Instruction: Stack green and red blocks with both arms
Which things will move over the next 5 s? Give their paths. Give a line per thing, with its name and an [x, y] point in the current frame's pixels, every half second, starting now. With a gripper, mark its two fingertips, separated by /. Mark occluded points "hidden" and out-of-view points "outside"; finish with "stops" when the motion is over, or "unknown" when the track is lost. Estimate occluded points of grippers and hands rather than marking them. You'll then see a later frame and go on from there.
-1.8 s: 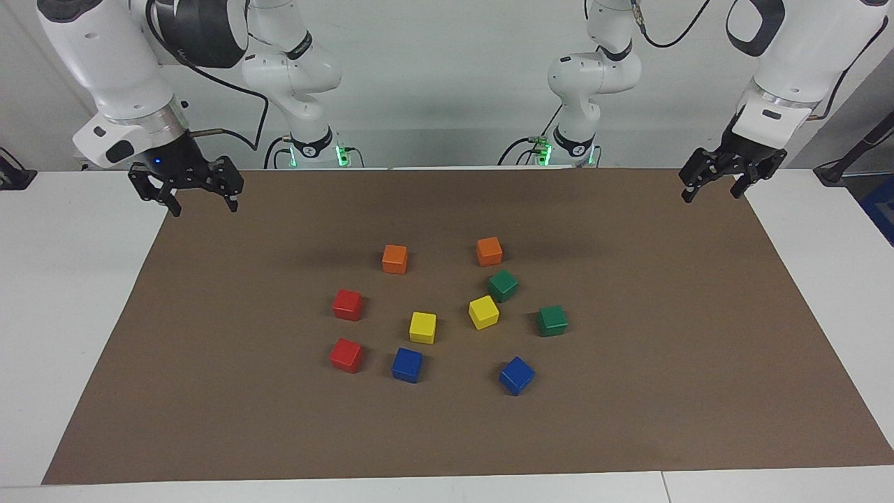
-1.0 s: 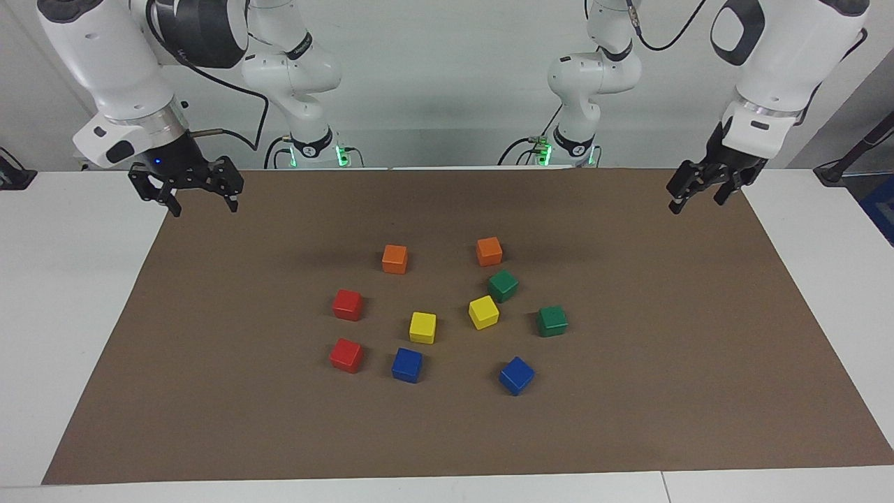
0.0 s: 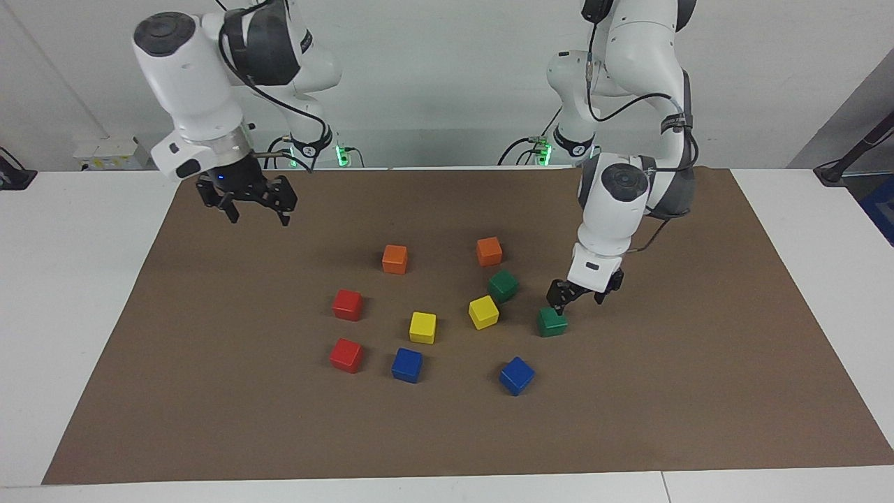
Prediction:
red cube: [348, 305] [348, 305] [348, 305] [348, 305] [346, 305] [295, 301] [228, 295] [235, 310] stops
green cube: [552, 320] [552, 320] [553, 321] [586, 319] [645, 314] [666, 313] stops
robot's left gripper: [562, 312]/[598, 302] [545, 321]/[582, 313] [539, 330]/[575, 321] [553, 325]/[573, 319] [653, 319]/[675, 316] [650, 319]/[672, 317] [646, 319]/[679, 316] [595, 317]/[627, 299] [529, 313]/[556, 293] [514, 305]/[541, 285] [505, 301]/[533, 283]
robot's right gripper: [235, 219]/[282, 222] [297, 257]/[336, 268] [315, 289]/[350, 301] [329, 295]/[363, 307] [338, 305]/[359, 311] [309, 303]/[331, 307] [222, 296]/[244, 297] [231, 313]/[253, 314] [215, 305]/[254, 306] [244, 306]/[288, 313] [317, 344]/[357, 357]

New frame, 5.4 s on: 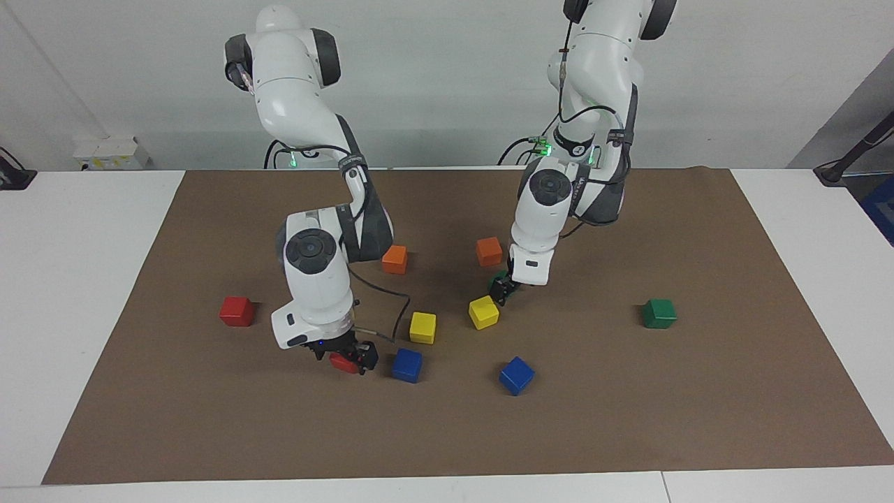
red cube: [346, 355] [345, 356] [352, 356] [295, 333] [221, 302] stops
green cube: [503, 285] [503, 285] [505, 285] [581, 281] [676, 274] [682, 282] [676, 295] [670, 300] stops
robot's left gripper: [501, 304]/[528, 286] [499, 304]/[527, 286] [496, 298]/[513, 287] [540, 294]/[559, 283] [662, 281]/[685, 279] [668, 288]/[692, 289] [663, 301]/[686, 302] [659, 308]/[682, 309] [656, 307]/[679, 309] [656, 308]/[681, 309] [666, 284]/[707, 285]
robot's right gripper: [322, 358]/[361, 372] [325, 361]/[362, 375] [343, 363]/[365, 370] [303, 352]/[327, 356] [215, 311]/[240, 311] [217, 316]/[240, 318] [217, 316]/[240, 318] [206, 310]/[246, 315] [181, 248]/[230, 249] [181, 209]/[232, 207] [189, 207]/[239, 204]

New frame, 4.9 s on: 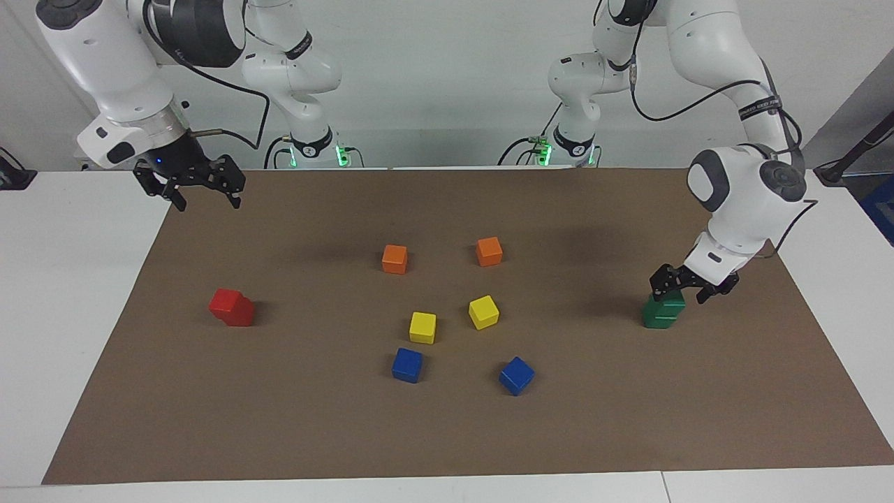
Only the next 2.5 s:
robot's left gripper: [658, 299]/[698, 301] [682, 224]/[726, 224] [677, 220]/[720, 218] [675, 203]/[719, 200] [682, 187]/[727, 184] [686, 192]/[731, 190]

